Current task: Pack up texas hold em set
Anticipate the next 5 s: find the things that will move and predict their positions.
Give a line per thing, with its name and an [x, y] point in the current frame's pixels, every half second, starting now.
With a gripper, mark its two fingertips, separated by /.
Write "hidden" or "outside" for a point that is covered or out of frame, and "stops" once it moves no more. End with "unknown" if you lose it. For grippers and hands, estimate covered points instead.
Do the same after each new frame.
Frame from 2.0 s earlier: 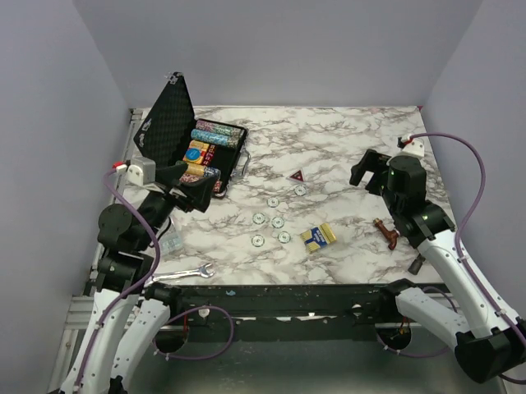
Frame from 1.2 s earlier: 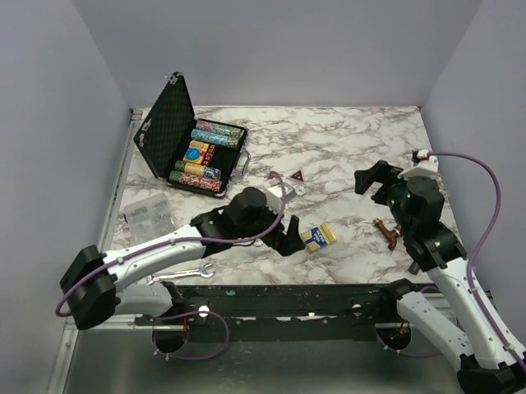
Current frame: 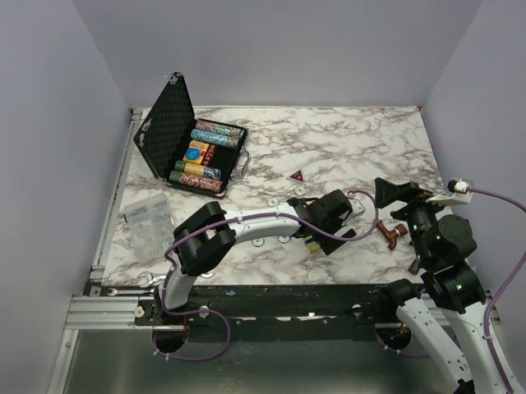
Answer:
blue and yellow card box: [318, 237] [318, 237] [318, 240] [305, 233] [262, 191] [235, 160] [224, 145] [226, 152] [223, 156] stops
robot's left gripper: [318, 224]/[333, 247] [314, 229]/[327, 250] [316, 231]/[326, 246] [303, 229]/[313, 243] [254, 179]/[271, 186] [221, 137]/[239, 141] [217, 137]/[233, 140] [219, 145]/[234, 149] [216, 146]/[231, 150] [215, 151]/[230, 155] [217, 150]/[231, 154]
robot's right gripper: [380, 177]/[406, 185] [379, 177]/[406, 186] [379, 177]/[405, 186] [380, 177]/[406, 187] [378, 178]/[405, 188] [376, 180]/[402, 189] [372, 180]/[398, 188] [370, 180]/[397, 188] stops

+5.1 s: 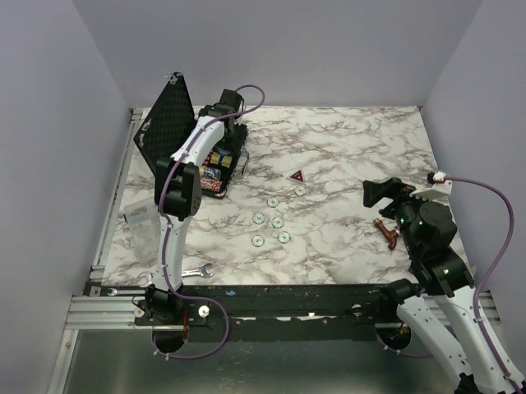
robot's left gripper: [217, 150]/[231, 154] [211, 148]/[235, 154] [220, 143]/[240, 145] [253, 147]/[278, 151] [286, 162]/[309, 165] [294, 167]/[316, 163] [291, 171]/[312, 164] [268, 144]/[293, 143] [249, 154]/[276, 159] [253, 159]/[280, 165] [248, 156]/[276, 162]
robot's right gripper: [367, 180]/[394, 188] [367, 179]/[393, 187] [364, 179]/[391, 187] [345, 188]/[370, 194] [337, 195]/[360, 199] [343, 195]/[365, 200] [344, 194]/[366, 200] [319, 188]/[340, 197] [303, 169]/[317, 177] [298, 164]/[308, 168] [291, 172]/[298, 173]

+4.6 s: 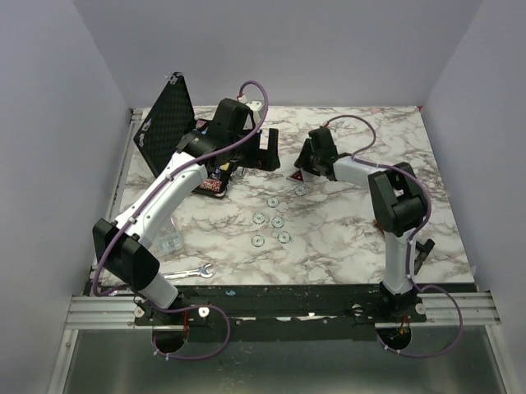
red and black triangular button: [297, 176] [295, 188] [294, 205] [294, 217] [293, 221] [290, 224] stops
white poker chip: [301, 190] [301, 202] [301, 216] [304, 226] [305, 230] [306, 233] [307, 235] [307, 235] [307, 235] hidden [307, 235]
robot's left gripper: [253, 159]/[279, 165] [248, 156]/[275, 162] [246, 155]/[274, 161] [255, 170]/[281, 174] [258, 173]/[284, 178] [258, 173]/[284, 178] [270, 183]/[295, 195] [284, 213]/[303, 231] [286, 218]/[303, 235] stops
robot's right gripper: [296, 164]/[306, 168] [291, 173]/[298, 175] [291, 195]/[296, 197] [286, 204]/[301, 209] [292, 210]/[309, 212] [286, 223]/[299, 225] [314, 205]/[331, 209] [360, 198]/[377, 206] stops

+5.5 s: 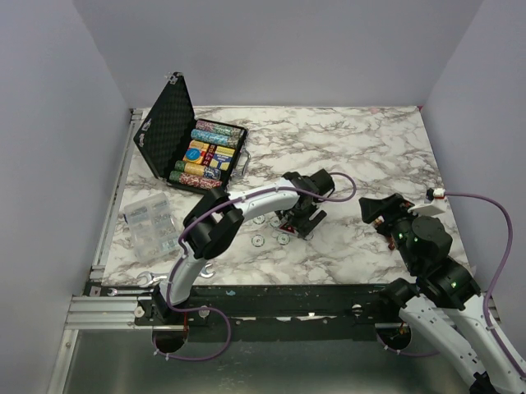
red and black triangular button: [288, 227] [288, 227] [286, 221] [284, 215] [264, 192] [245, 174] [227, 156] [223, 154] [223, 154] [223, 154] hidden
robot's left gripper: [283, 220]/[299, 236] [283, 223]/[298, 237] [285, 224]/[296, 235] [282, 213]/[294, 224] [236, 150]/[251, 154] [218, 140]/[233, 143] [218, 151]/[233, 154] [217, 152]/[232, 155] [213, 152]/[235, 156] [220, 138]/[244, 137] [227, 161]/[250, 160]
robot's right gripper: [363, 198]/[381, 207] [363, 197]/[381, 207] [362, 197]/[381, 207] [362, 198]/[381, 207] [356, 198]/[375, 206] [353, 198]/[373, 205] [352, 198]/[371, 206] [351, 198]/[371, 206] [350, 199]/[370, 206] [319, 212]/[341, 216] [301, 223]/[320, 226]

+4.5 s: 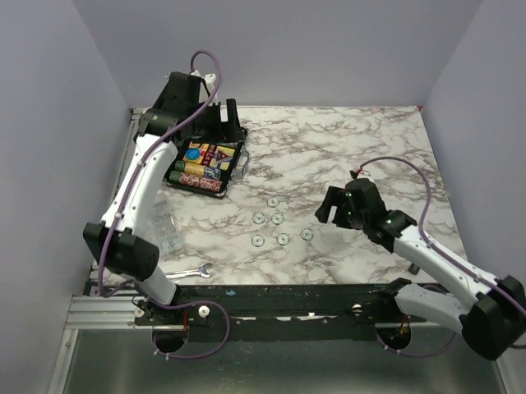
robot's left gripper: [220, 139]/[244, 138] [227, 160]/[251, 160] [238, 164]/[261, 165] [242, 166]/[264, 168] stops
robot's right gripper: [317, 212]/[340, 217] [300, 224]/[319, 226] [295, 231]/[316, 231] [297, 232]/[314, 232] [299, 233]/[311, 232] [300, 232]/[310, 232] [299, 231]/[308, 231] [293, 233]/[307, 232] stops

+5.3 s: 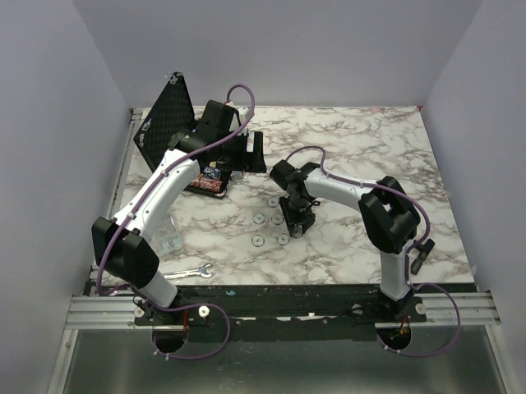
white poker chip: [297, 231] [288, 234] [284, 236] stops
robot's left gripper: [243, 167]/[266, 170] [242, 167]/[265, 170] [238, 167]/[262, 170] [216, 155]/[242, 153] [213, 154]/[238, 152] [212, 154]/[237, 152] [182, 148]/[208, 141] [176, 146]/[201, 138] [179, 147]/[204, 139] stops
robot's right gripper: [292, 234]/[302, 232] [284, 237]/[294, 235] [280, 238]/[290, 236] [276, 239]/[286, 237] [277, 240]/[286, 238] [275, 241]/[291, 237] [261, 238]/[278, 234] [250, 242]/[267, 237] stops

